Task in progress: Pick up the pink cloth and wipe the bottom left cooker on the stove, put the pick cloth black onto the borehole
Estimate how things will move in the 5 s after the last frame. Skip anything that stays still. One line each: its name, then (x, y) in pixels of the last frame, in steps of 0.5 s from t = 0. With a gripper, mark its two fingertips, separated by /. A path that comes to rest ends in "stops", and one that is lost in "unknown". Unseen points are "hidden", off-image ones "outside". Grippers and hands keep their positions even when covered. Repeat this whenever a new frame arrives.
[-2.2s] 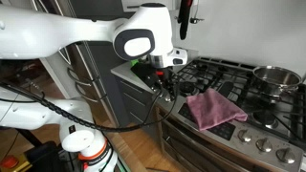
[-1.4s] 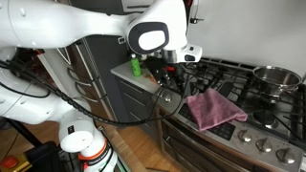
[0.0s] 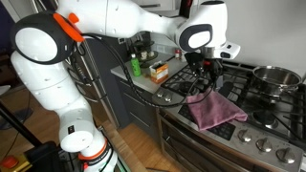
pink cloth: (214, 109) (214, 109) (214, 109) (214, 110) (214, 110) (210, 103) (206, 96) (197, 83) (193, 81) stops
gripper: (217, 91)/(210, 80) (212, 103)/(210, 91) (210, 109)/(210, 96) (210, 109)/(211, 96) (211, 110)/(211, 102) (207, 103)/(206, 101) (203, 91)/(203, 89) (196, 77)/(195, 76) (191, 75)/(190, 74) (182, 75)/(180, 73) (182, 77)/(181, 76)

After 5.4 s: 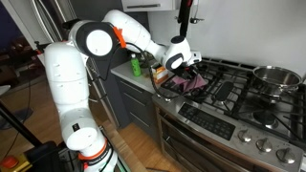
pink cloth: (190, 83) (187, 83) (184, 80) (183, 79) (182, 79) (181, 80) (183, 81) (185, 82) (188, 84) (184, 82) (183, 80)
gripper: (194, 78)/(192, 78) (190, 80)/(188, 79) (180, 75)/(179, 74) (189, 73)/(188, 72) (194, 78)/(192, 78) (179, 76)/(178, 75) (184, 74)/(183, 73) (194, 77)/(192, 77) (189, 81)/(187, 81) (178, 79)/(176, 78) (185, 74)/(183, 74)

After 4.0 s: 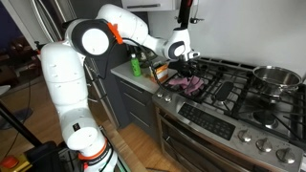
pink cloth: (188, 84) (184, 82) (183, 80) (188, 81) (186, 84) (181, 83) (181, 83) (182, 83) (183, 83) (182, 82) (180, 80)
gripper: (189, 81)/(187, 81) (178, 79)/(176, 78) (185, 74)/(183, 74) (195, 77)/(193, 76) (187, 82)/(185, 82) (177, 81)/(175, 80) (184, 75)/(183, 74) (195, 76)/(193, 75) (189, 80)/(187, 80) (177, 80)/(176, 79) (179, 75)/(178, 74)

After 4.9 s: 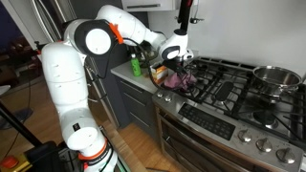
pink cloth: (180, 80) (180, 81) (180, 82) (181, 83) (183, 81) (186, 80) (188, 82) (181, 84) (178, 82) (183, 82) (188, 82)
gripper: (178, 76)/(176, 75) (189, 74)/(187, 73) (194, 82)/(192, 82) (181, 83)/(179, 82) (177, 78)/(175, 77) (188, 75)/(186, 74) (194, 81)/(192, 81) (184, 83)/(182, 83) (177, 78)/(176, 77) (186, 77)/(184, 76) (192, 81)/(190, 81)

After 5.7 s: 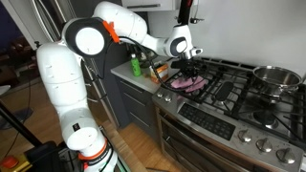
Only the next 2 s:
pink cloth: (190, 84) (213, 80) (222, 86) (219, 97) (219, 97)
gripper: (194, 82)/(192, 81) (214, 73)/(212, 73) (226, 74)/(223, 75) (219, 70)/(210, 70) (196, 70)/(187, 66)

